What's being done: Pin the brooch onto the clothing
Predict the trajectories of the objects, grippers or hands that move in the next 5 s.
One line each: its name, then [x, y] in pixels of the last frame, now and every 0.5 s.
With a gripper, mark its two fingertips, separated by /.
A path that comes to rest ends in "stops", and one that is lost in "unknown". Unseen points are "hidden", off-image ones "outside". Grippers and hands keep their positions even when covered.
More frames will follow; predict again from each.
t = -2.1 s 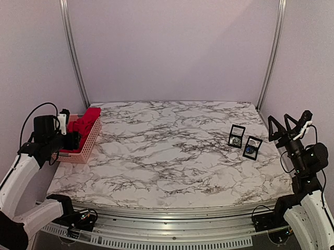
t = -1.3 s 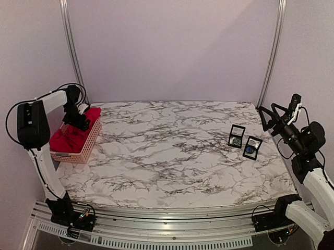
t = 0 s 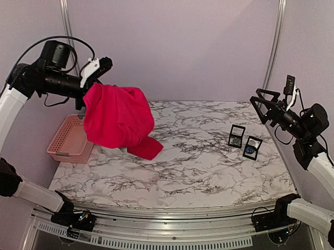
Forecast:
red T-shirt: [120, 119] [145, 167] [149, 178] [155, 171] [160, 156] [159, 140] [181, 154] [183, 160] stops
robot's left gripper: [112, 95]/[112, 98] [122, 145]/[121, 162] [108, 150]/[110, 169] [111, 146]/[113, 165] [113, 131]/[115, 149] [103, 124]/[108, 143] [110, 131]/[114, 148] [127, 154]/[127, 172] [142, 147]/[144, 164] [142, 146]/[145, 163] [146, 140]/[149, 157]
robot's right gripper: [251, 98]/[256, 91] [196, 114]/[204, 109] [153, 186]/[163, 179] [161, 171]/[162, 171] [165, 64]/[165, 64] [160, 48]/[160, 48] [196, 81]/[200, 82] [205, 130]/[214, 130] [193, 143]/[200, 144] [190, 144]/[193, 145] [188, 140]/[188, 140]

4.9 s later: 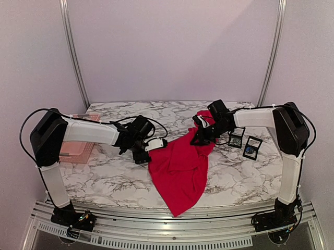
red T-shirt: [184, 162] [186, 158] [191, 157] [191, 158] [183, 145] [182, 143] [182, 143] [188, 130] [179, 123] [162, 116] [172, 80]
robot's left gripper: [145, 143]/[148, 160] [132, 118]/[138, 132] [166, 153]/[164, 178] [159, 175]/[156, 187] [141, 137]/[144, 148] [131, 151]/[133, 166] [128, 164]/[128, 165] [115, 122]/[115, 123] [77, 72]/[77, 72] [87, 49]/[87, 50] [87, 48]/[88, 48]
robot's right gripper: [190, 144]/[190, 144] [205, 94]/[205, 94] [226, 98]/[226, 98] [225, 108]/[225, 108] [220, 111]/[220, 111] [221, 114]/[221, 114] [221, 114]/[221, 114] [232, 94]/[232, 94] [256, 57]/[256, 57] [219, 40]/[219, 40] [231, 25]/[231, 25]

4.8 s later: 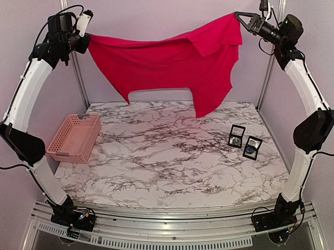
red T-shirt: [174, 64] [168, 113] [166, 140] [166, 143] [166, 146] [166, 149] [166, 152] [166, 152] [167, 153] [168, 154] [166, 158]
robot's left gripper: [83, 38]/[83, 38] [97, 113]/[98, 114] [91, 147]/[91, 148] [84, 155]/[84, 155] [86, 158]/[87, 158] [89, 174]/[89, 174] [85, 171]/[91, 181] [90, 154]/[97, 165] [95, 149]/[101, 160] [98, 156]/[103, 167] [93, 161]/[98, 173]
robot's right gripper: [234, 14]/[234, 14] [225, 112]/[225, 112] [223, 147]/[223, 147] [229, 161]/[229, 161] [229, 162]/[229, 162] [234, 176]/[234, 176] [223, 162]/[226, 163] [212, 198]/[212, 198] [208, 209]/[208, 209] [216, 166]/[216, 166] [221, 174]/[221, 174]

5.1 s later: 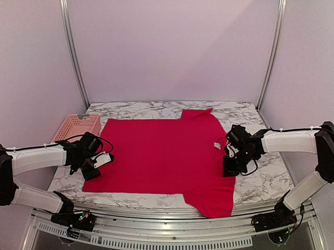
robot's left gripper: [92, 164]/[96, 176] [99, 134]/[107, 153] [107, 133]/[114, 150] [105, 135]/[113, 153] stops
robot's right gripper: [223, 175]/[223, 175] [232, 133]/[241, 133] [231, 139]/[240, 139] [229, 139]/[239, 138] [225, 139]/[233, 139] [227, 140]/[232, 140] [227, 140]/[233, 140] [219, 143]/[229, 136] [226, 148]/[233, 139] [228, 145]/[231, 142] [229, 142]/[230, 141]

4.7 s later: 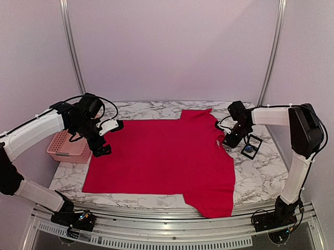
round brooch with white back: hidden hidden [225, 124] [201, 125] [203, 136] [204, 137] [206, 135] [209, 127] [209, 125] [212, 121] [220, 111]
robot's left gripper: [103, 135]/[110, 154] [103, 135]/[110, 154] [103, 129]/[110, 148] [145, 119]/[145, 146] [193, 129]/[194, 145] [199, 135]/[201, 142] [202, 138]/[202, 139] [205, 127]/[205, 127] [205, 126]/[205, 126] [200, 119]/[204, 135] [202, 100]/[206, 115]
robot's right gripper: [229, 143]/[230, 141] [230, 141]/[230, 141] [226, 128]/[226, 128] [200, 130]/[200, 130] [206, 139]/[205, 139] [206, 140]/[205, 139] [206, 142]/[204, 136] [216, 139]/[214, 129] [211, 128]/[211, 128] [213, 124]/[213, 124] [224, 114]/[224, 114]

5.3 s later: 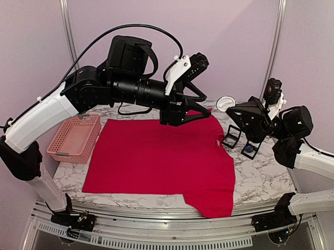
round brooch with white back: [225, 104] [224, 102] [223, 103] [211, 118] [205, 125] [206, 122] [215, 106] [226, 84] [227, 83] [229, 83] [229, 84]
robot's left gripper: [206, 100]/[210, 115] [217, 108]/[220, 116] [220, 110]/[221, 111] [203, 130]/[203, 131] [202, 128]/[202, 129] [201, 127]/[201, 130] [189, 112]/[193, 141] [210, 81]/[218, 96] [224, 93]/[226, 95] [225, 92]/[226, 94] [225, 92]/[225, 92]
robot's right gripper: [227, 109]/[227, 109] [225, 108]/[225, 107] [224, 109]/[223, 107] [226, 102]/[225, 89] [207, 122]/[207, 118] [207, 120]/[207, 119] [219, 102]/[219, 101] [237, 81]/[237, 81] [236, 80]/[236, 80] [239, 81]/[239, 81] [238, 84]/[238, 82]

